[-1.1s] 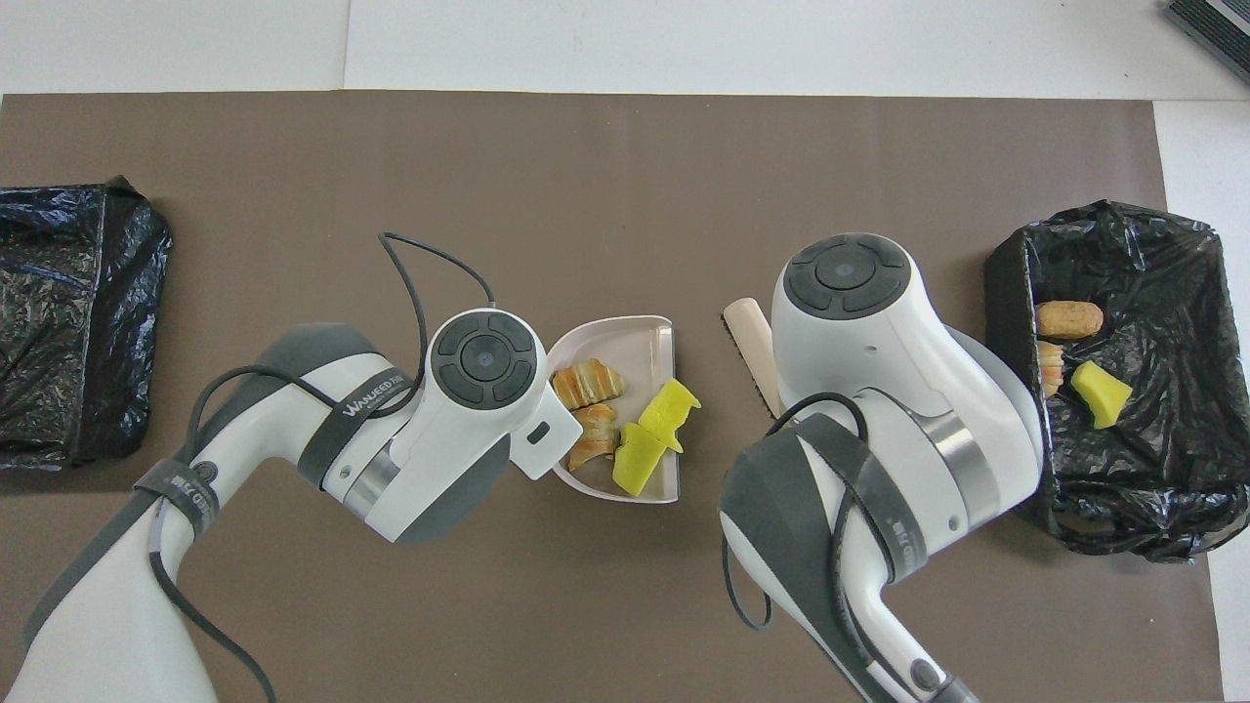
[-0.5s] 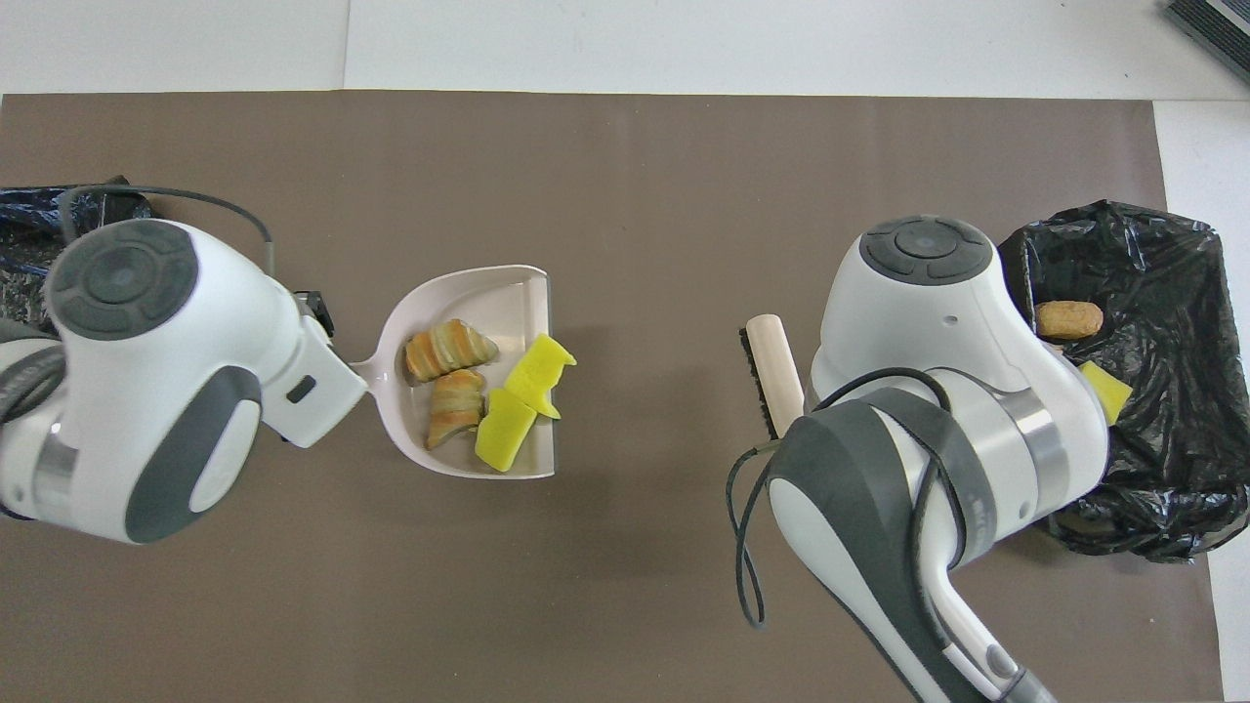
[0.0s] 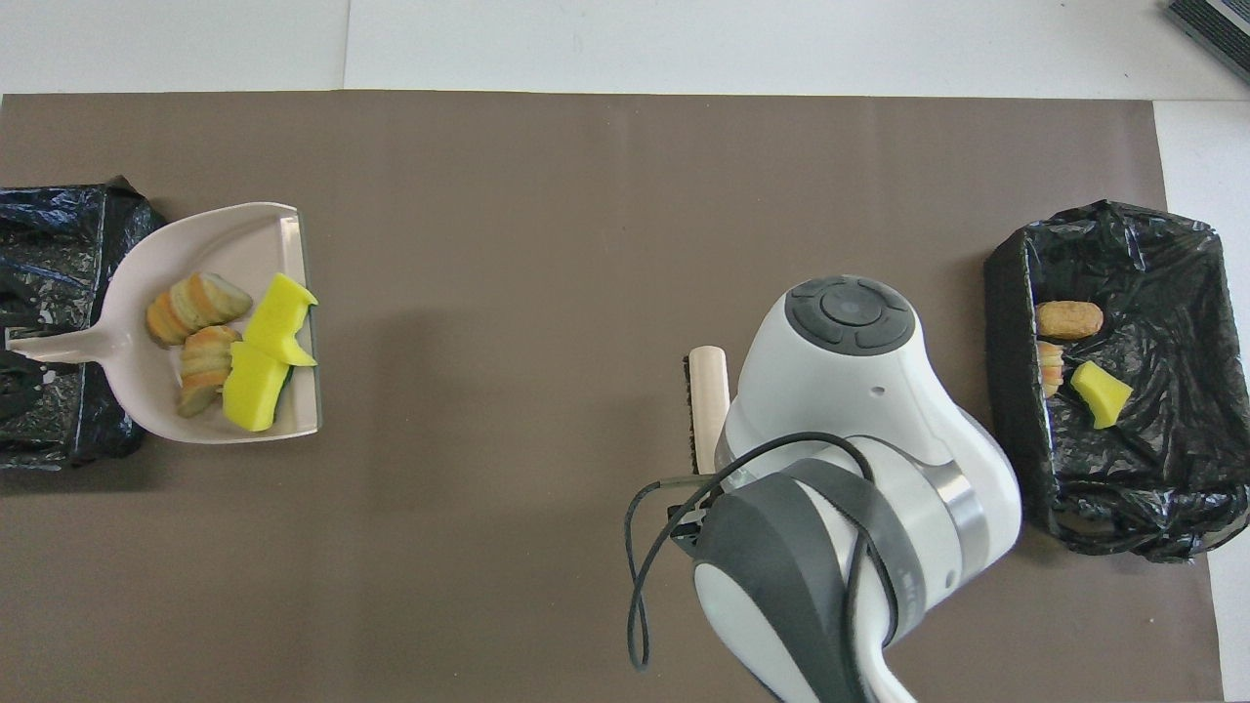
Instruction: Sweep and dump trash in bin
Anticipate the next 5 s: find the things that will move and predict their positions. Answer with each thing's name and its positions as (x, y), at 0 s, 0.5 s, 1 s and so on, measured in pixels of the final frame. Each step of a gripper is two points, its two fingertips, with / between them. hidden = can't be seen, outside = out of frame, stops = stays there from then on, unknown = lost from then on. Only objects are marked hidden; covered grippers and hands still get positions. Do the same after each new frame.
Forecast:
beige dustpan: (191, 324) (12, 303) (2, 375) hidden hidden hidden (23, 326) (232, 308) (449, 287) (555, 287) (586, 285)
beige hand brush: (717, 496) hidden (582, 555) stops
yellow sponge piece: (281, 320) (64, 301) (2, 297) (13, 314) (23, 330) (23, 328) hidden hidden (23, 328) stops
yellow sponge piece: (254, 385) (41, 369) (2, 356) (6, 378) (10, 401) (10, 402) hidden (10, 402) hidden (10, 402) (10, 402)
striped croissant: (197, 305) (6, 287) hidden hidden hidden hidden hidden hidden hidden hidden hidden
striped croissant: (205, 367) (2, 348) hidden hidden hidden hidden hidden hidden hidden hidden hidden
robot's left gripper: (56, 365)/(53, 334) outside outside outside outside outside outside (115, 359)/(101, 333) (402, 373)/(377, 361) (552, 363)/(526, 361) (599, 359)/(573, 357)
robot's right gripper: (738, 558)/(713, 560) (656, 585)/(633, 586) (592, 610)/(570, 611) (601, 612)/(580, 613) (610, 605)/(572, 606) (675, 495)/(601, 490) (831, 364)/(757, 362) (914, 311)/(835, 309) (1021, 282)/(925, 281) (1213, 302)/(1092, 307) outside/(1159, 339)

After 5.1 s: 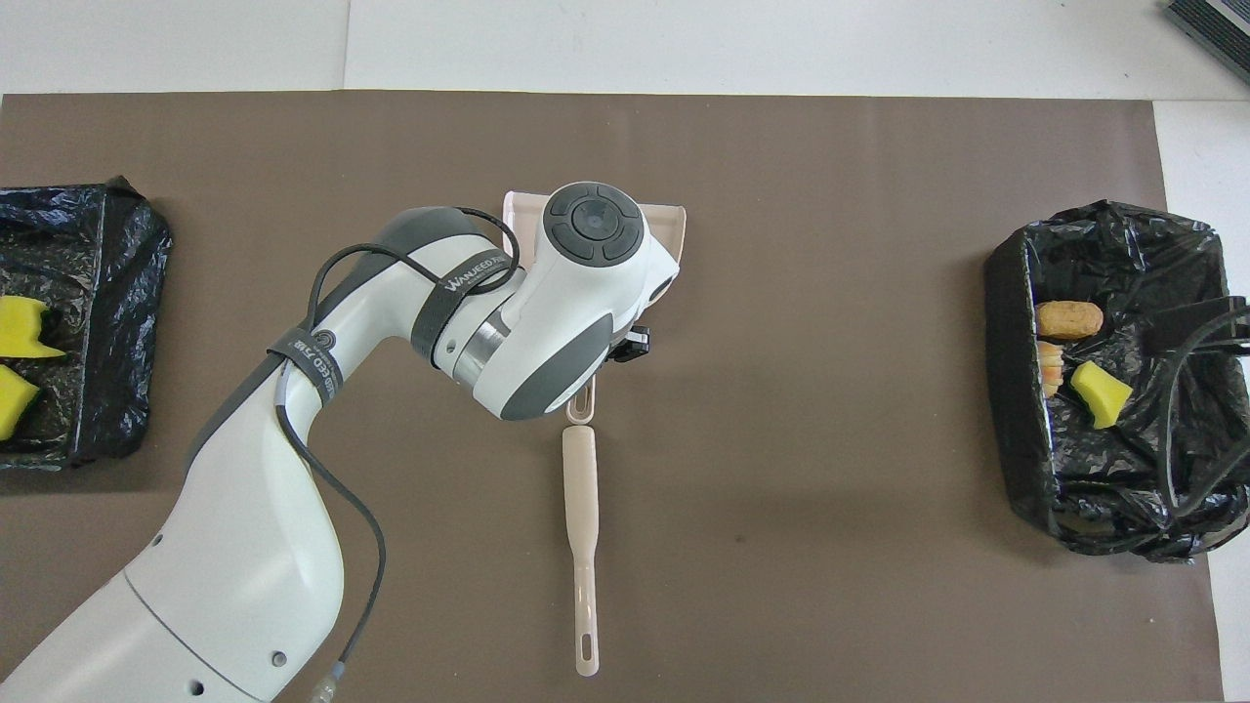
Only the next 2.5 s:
robot's left gripper: (598, 357)/(573, 355) (613, 351)/(562, 348) (571, 349)/(491, 346) (405, 365)/(312, 361) (226, 385)/(123, 375) (82, 359)/outside
robot's right gripper: outside/(1155, 340) outside/(1161, 343) outside/(1150, 391) outside/(1138, 392) outside/(1144, 372) outside/(1154, 372)

